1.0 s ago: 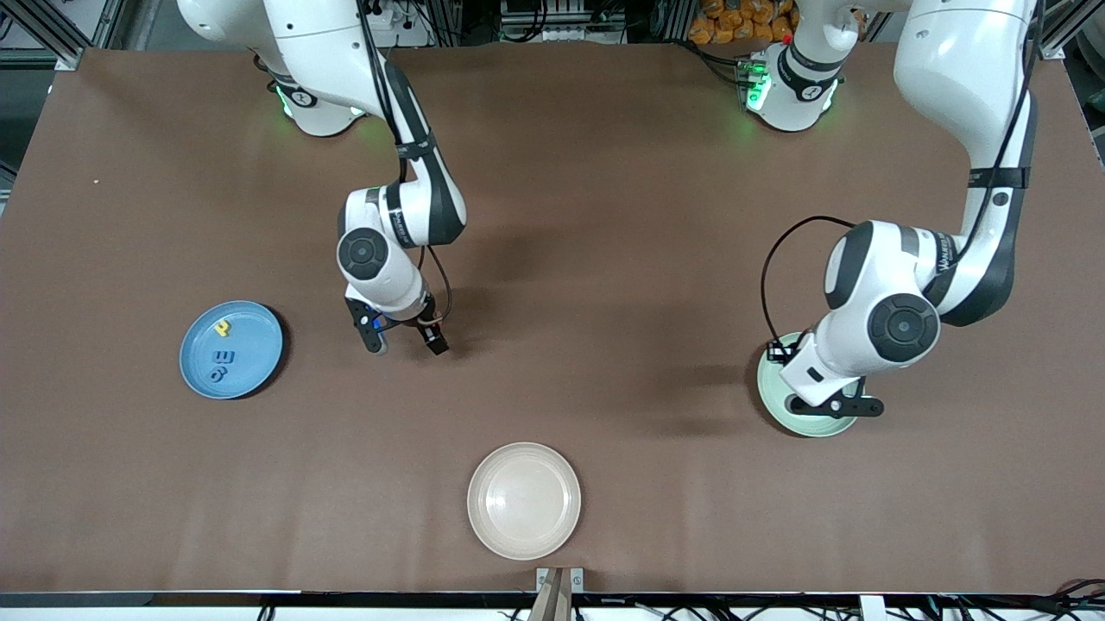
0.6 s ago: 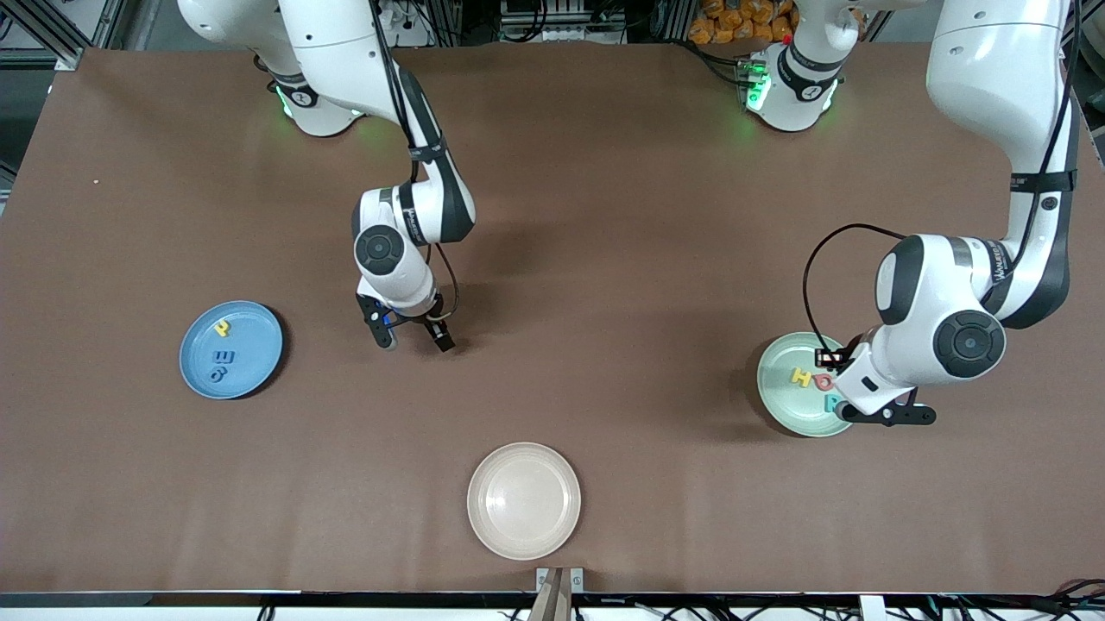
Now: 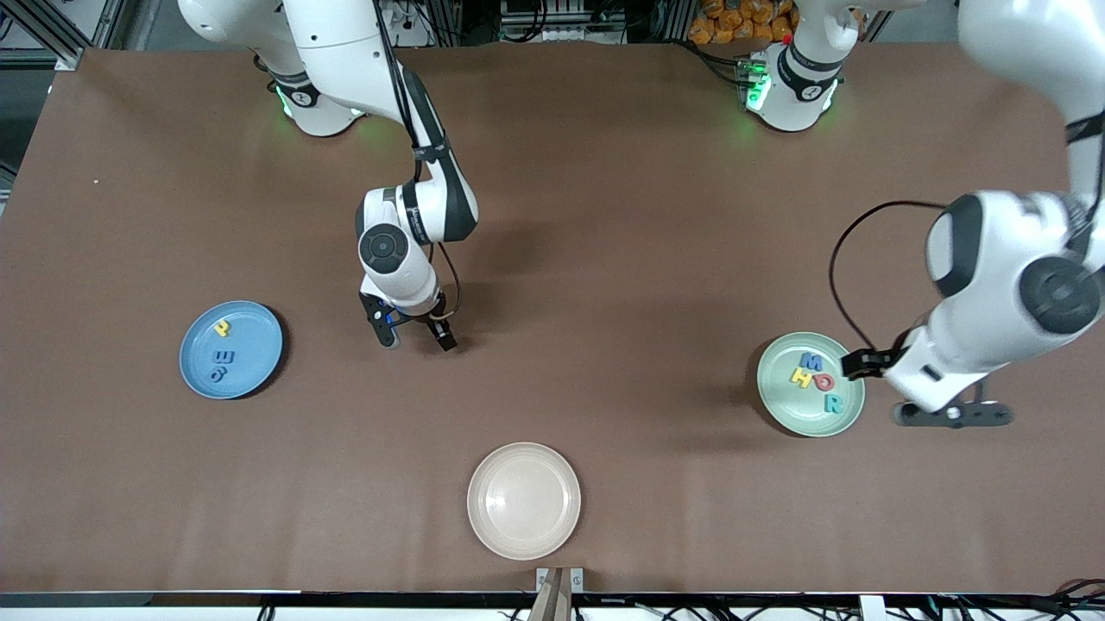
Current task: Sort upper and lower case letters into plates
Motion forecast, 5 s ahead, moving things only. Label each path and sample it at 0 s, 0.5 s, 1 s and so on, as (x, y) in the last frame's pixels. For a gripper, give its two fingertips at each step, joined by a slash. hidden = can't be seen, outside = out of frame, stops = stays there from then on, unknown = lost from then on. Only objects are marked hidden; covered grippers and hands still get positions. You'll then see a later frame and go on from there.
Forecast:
robot's left gripper: (855, 376)/(916, 375) (927, 331)/(1001, 327) (983, 261)/(1067, 254) (985, 224)/(1062, 217) (950, 209)/(1026, 206) (934, 210)/(1009, 210) (928, 211)/(1002, 211) (926, 216)/(999, 216) (926, 220)/(999, 219) (942, 224)/(1018, 222) (945, 224)/(1022, 222)
robot's right gripper: (432, 305)/(449, 340) (437, 320)/(444, 333) (422, 328)/(429, 340) (359, 332)/(368, 345) (248, 334)/(260, 344) (216, 328)/(228, 337) (231, 323)/(250, 335) (218, 317)/(253, 340) (185, 316)/(222, 333) stops

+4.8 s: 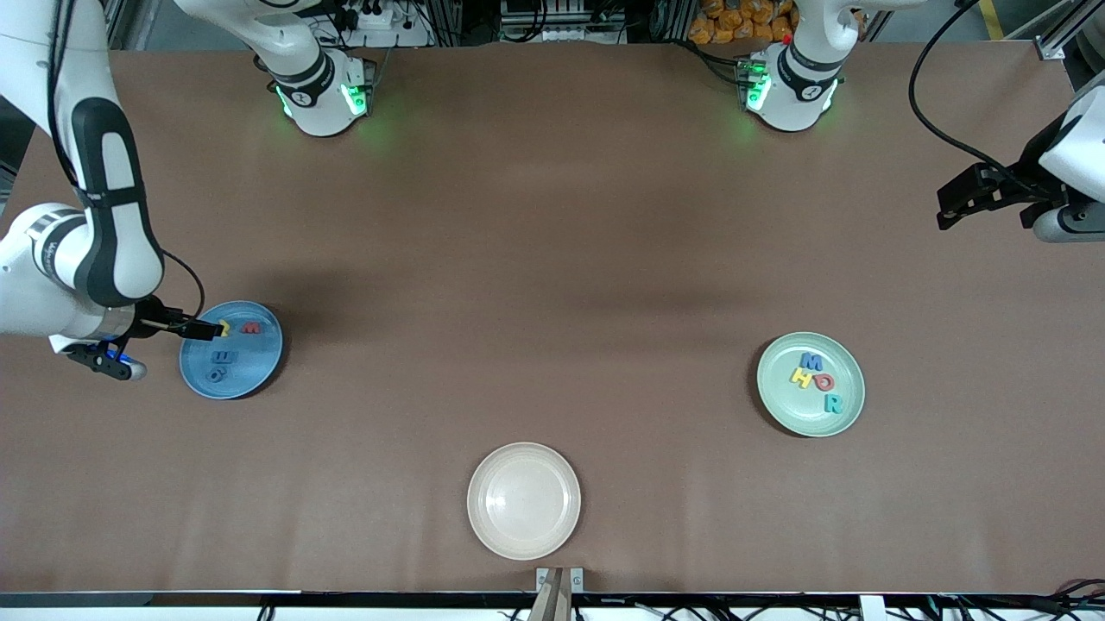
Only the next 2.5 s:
robot's right gripper: (183, 315)/(220, 330) (202, 309)/(242, 321) (234, 279)/(279, 283) (244, 273)/(290, 275) (152, 277)/(206, 282) (92, 250)/(157, 251)

